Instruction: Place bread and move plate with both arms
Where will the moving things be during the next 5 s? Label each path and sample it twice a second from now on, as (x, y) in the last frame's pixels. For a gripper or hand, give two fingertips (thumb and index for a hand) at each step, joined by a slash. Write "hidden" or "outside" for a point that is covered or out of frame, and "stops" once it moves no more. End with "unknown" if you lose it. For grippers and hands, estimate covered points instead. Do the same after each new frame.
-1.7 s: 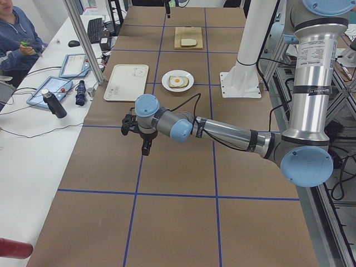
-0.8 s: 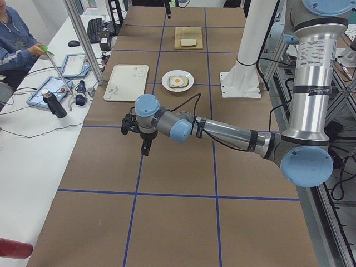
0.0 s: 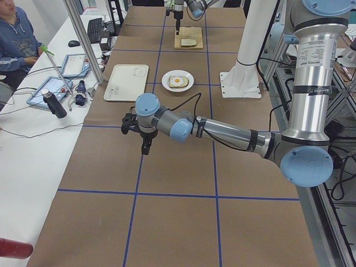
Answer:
plain bread slice: (189, 42) (189, 42) (189, 42) (189, 42) (189, 42) (188, 41) (187, 40) (187, 40) (185, 51) (183, 63) (181, 72)
hand on the left: (35, 58)/(38, 60) (35, 58)/(38, 59) (36, 58)/(38, 59) (36, 57)/(39, 58) (37, 56)/(40, 57) outside outside outside outside outside (15, 13)/(16, 11)
robot's right gripper: (177, 36)/(178, 33) (182, 38)/(182, 36) (183, 40)/(183, 38) (184, 41)/(184, 39) (184, 42)/(184, 40) (184, 41)/(184, 41) (185, 40)/(185, 40) (184, 35)/(184, 35) (176, 34)/(176, 34) (175, 51)/(175, 51) (176, 67)/(176, 67)

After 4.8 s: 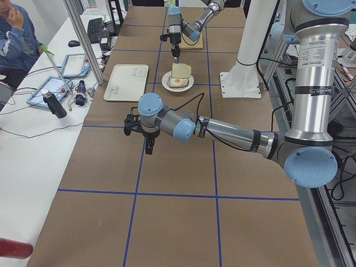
plain bread slice: (181, 71) (181, 75) (180, 80) (180, 80) (180, 80) (180, 80) (180, 80) (180, 80) (177, 77) (173, 72) (169, 68)
white round plate: (177, 81) (177, 81) (177, 81) (177, 81) (177, 81) (177, 81) (177, 81) (177, 81) (175, 78) (172, 74) (167, 70)
toast with fried egg: (178, 82) (178, 82) (178, 82) (178, 82) (178, 82) (178, 82) (178, 82) (178, 82) (176, 79) (172, 75) (167, 71)
hand on the left: (12, 10)/(13, 7) (19, 19)/(22, 19) (26, 29)/(31, 31) (34, 54)/(38, 55) (35, 58)/(38, 59) stops
robot's left gripper: (150, 152)/(153, 134) (150, 151)/(153, 133) (156, 139)/(159, 123) (167, 115)/(167, 101) (178, 96)/(174, 83) (182, 94)/(179, 84) (181, 93)/(178, 84) (182, 93)/(179, 85) (184, 91)/(182, 87) (184, 87)/(184, 86) (176, 77)/(176, 76)
robot's right gripper: (177, 63)/(177, 63) (175, 71)/(175, 71) (174, 72)/(174, 72) (168, 64)/(172, 63) (163, 47)/(166, 47) (165, 39)/(165, 37) (163, 33)/(162, 29) (164, 28)/(162, 23) stops

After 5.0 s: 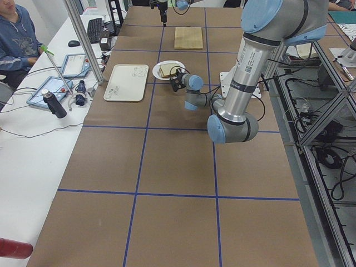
plain bread slice: (170, 68) (155, 68) (140, 67) (134, 67) (132, 68) stops
white round plate: (169, 70) (154, 69) (139, 69) (133, 69) (131, 70) stops
toast with fried egg: (169, 71) (154, 70) (139, 70) (133, 70) (131, 71) stops
robot's left gripper: (177, 78)/(177, 77) (161, 71)/(161, 71) (148, 70)/(148, 69) (143, 72)/(142, 72) (142, 72)/(141, 72) (142, 71)/(141, 70) (145, 71)/(139, 64) (145, 67)/(138, 57) (147, 68)/(141, 57) (141, 82)/(135, 70) (122, 114)/(117, 98)

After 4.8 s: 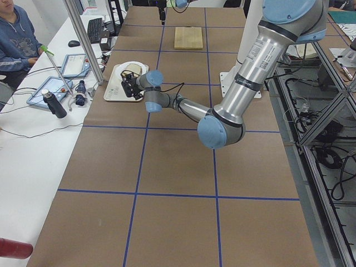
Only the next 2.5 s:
robot's left gripper: (129, 100)/(123, 86) (111, 138)/(110, 122) (106, 159)/(113, 144) (130, 158)/(136, 141) (139, 155)/(145, 138) (138, 157)/(144, 140)
robot's right gripper: (163, 25)/(161, 21) (161, 24)/(160, 19) (160, 23)/(159, 18) (161, 19)/(160, 14) stops

